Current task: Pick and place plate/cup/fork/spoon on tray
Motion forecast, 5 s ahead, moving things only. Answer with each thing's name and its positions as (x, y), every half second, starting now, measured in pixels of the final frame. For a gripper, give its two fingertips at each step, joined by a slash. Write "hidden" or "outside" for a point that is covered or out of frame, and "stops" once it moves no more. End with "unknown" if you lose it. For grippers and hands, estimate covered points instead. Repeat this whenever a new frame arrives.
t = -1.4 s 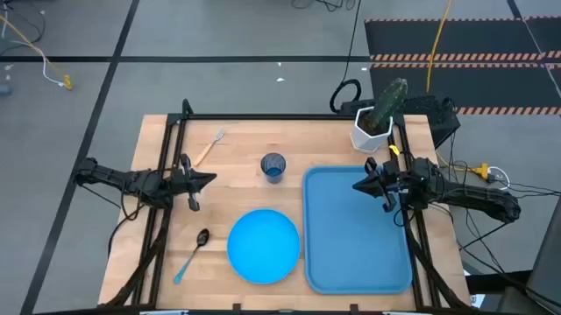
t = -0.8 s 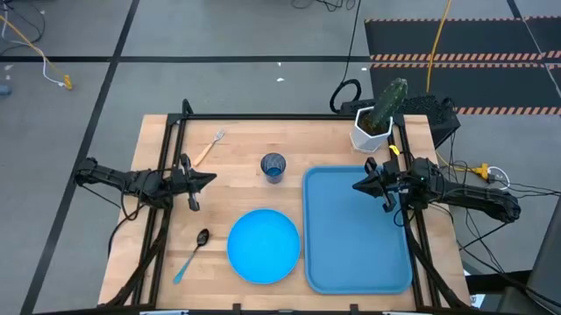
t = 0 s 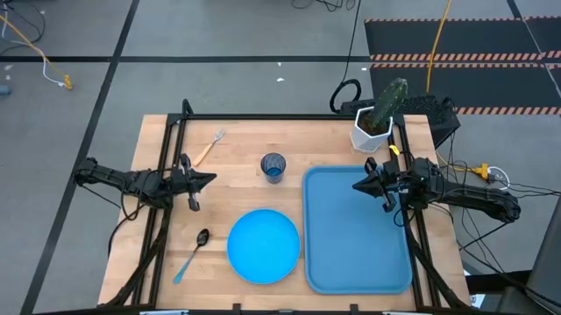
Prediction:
robot's left gripper: (217, 176)/(217, 176) (217, 176)/(217, 176) (217, 175)/(217, 176) (160, 136)/(159, 136) (156, 98)/(156, 98) (197, 89)/(197, 89) (212, 110)/(213, 110) (220, 124)/(220, 124) (219, 125)/(219, 125) (215, 129)/(215, 129) (208, 137)/(209, 137)
robot's right gripper: (353, 188)/(353, 188) (353, 188)/(353, 188) (363, 166)/(363, 166) (405, 124)/(405, 124) (405, 82)/(405, 82) (354, 57)/(354, 57) (307, 102)/(307, 102) (352, 165)/(352, 165) (374, 205)/(379, 203) (361, 223)/(373, 223) (320, 209)/(326, 213)

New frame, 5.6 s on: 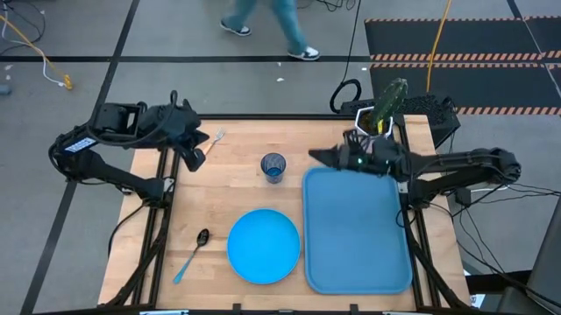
translucent blue cup: (273, 168) (273, 168) (273, 168) (273, 168) (273, 168) (273, 168) (273, 168) (284, 165) (297, 164) (313, 174) (322, 180)
robot's left gripper: (209, 137)/(209, 137) (210, 134)/(210, 134) (198, 127)/(198, 128) (189, 122)/(189, 122) stops
robot's right gripper: (310, 149)/(309, 151) (283, 92)/(277, 87) (276, 127)/(284, 124) (266, 156)/(274, 152) (279, 168)/(286, 163) (278, 161)/(285, 158) (281, 162)/(288, 160) (291, 164)/(291, 163) (316, 158)/(316, 158) (330, 166)/(330, 166) (331, 172)/(331, 172)

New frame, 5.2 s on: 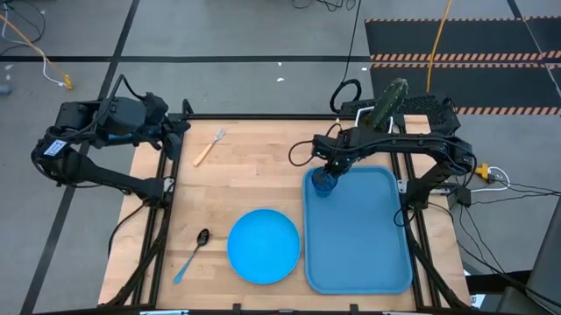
round blue plate: (264, 246) (264, 246) (264, 246) (264, 246) (264, 246) (264, 246) (264, 246) (264, 246) (266, 246) (272, 232) (278, 208)
robot's left gripper: (191, 125)/(191, 125) (191, 125)/(191, 125) (191, 125)/(191, 125) (197, 133)/(197, 133) (212, 167)/(213, 173) (236, 197)/(240, 208) (231, 209)/(236, 220) (236, 217)/(242, 227) (239, 224)/(240, 225) (245, 213)/(245, 213) (242, 194)/(242, 194)
robot's right gripper: (331, 173)/(332, 173) (328, 173)/(329, 172) (327, 173)/(332, 170) (331, 164)/(340, 160) (337, 161)/(345, 158) (347, 160)/(353, 157) (346, 172)/(350, 167) (333, 181)/(336, 178) (337, 185)/(338, 185) (340, 184)/(341, 184) (326, 189)/(327, 188)

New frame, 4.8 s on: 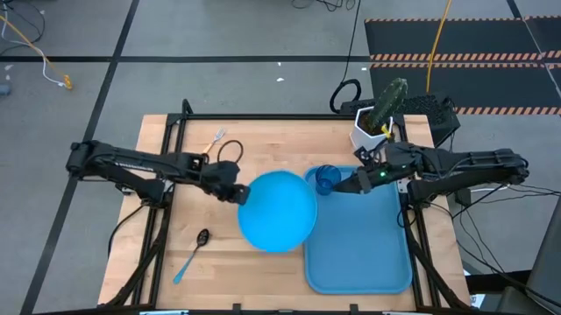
round blue plate: (277, 211) (279, 203) (281, 195) (283, 197) (291, 204) (308, 217) (334, 226) (352, 228) stops
robot's left gripper: (244, 199)/(244, 199) (240, 183)/(240, 183) (245, 183)/(245, 184) (247, 185)/(248, 185) (247, 177)/(248, 178) (233, 161)/(236, 162) stops
robot's right gripper: (333, 187)/(333, 187) (320, 192)/(322, 191) (314, 190)/(316, 189) (318, 189)/(318, 189) (323, 191)/(323, 191) (327, 201)/(327, 201) (359, 216)/(359, 216) (382, 211)/(382, 211) (384, 214)/(384, 214) stops

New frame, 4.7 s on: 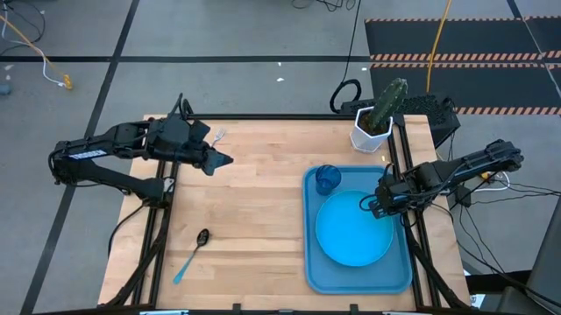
robot's left gripper: (230, 158)/(233, 160) (231, 160)/(233, 162) (231, 163)/(233, 166) (230, 168)/(232, 171) (229, 171)/(231, 175) (229, 172)/(231, 176) (229, 172)/(231, 175) (230, 172)/(231, 175) (230, 172)/(231, 174) (230, 170)/(232, 172) (240, 172)/(241, 176)
robot's right gripper: (386, 215)/(386, 215) (386, 215)/(386, 215) (388, 216)/(388, 216) (392, 219)/(392, 219) (393, 223)/(393, 223) (392, 222)/(392, 222) (389, 230)/(389, 230) (388, 231)/(389, 231) (388, 234)/(395, 234) (388, 231)/(398, 231) (385, 229)/(393, 229)

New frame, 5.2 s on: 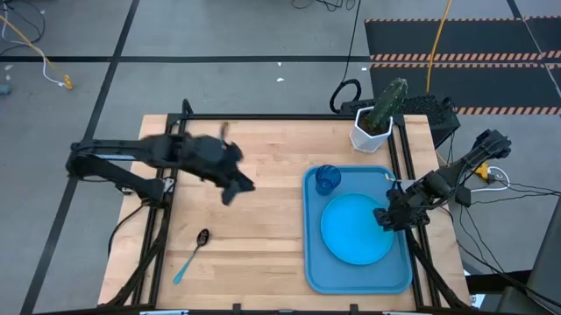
robot's left gripper: (254, 185)/(256, 190) (305, 201)/(306, 207) (310, 223)/(313, 226) (303, 228)/(308, 228) (299, 230)/(304, 231) (306, 230)/(311, 231) (303, 231)/(307, 232) (301, 233)/(311, 235) (299, 233)/(309, 235) (301, 233)/(309, 234) (307, 231)/(312, 232)
robot's right gripper: (384, 229)/(393, 229) (367, 198)/(371, 196) (374, 169)/(373, 164) (376, 171)/(375, 165) stops

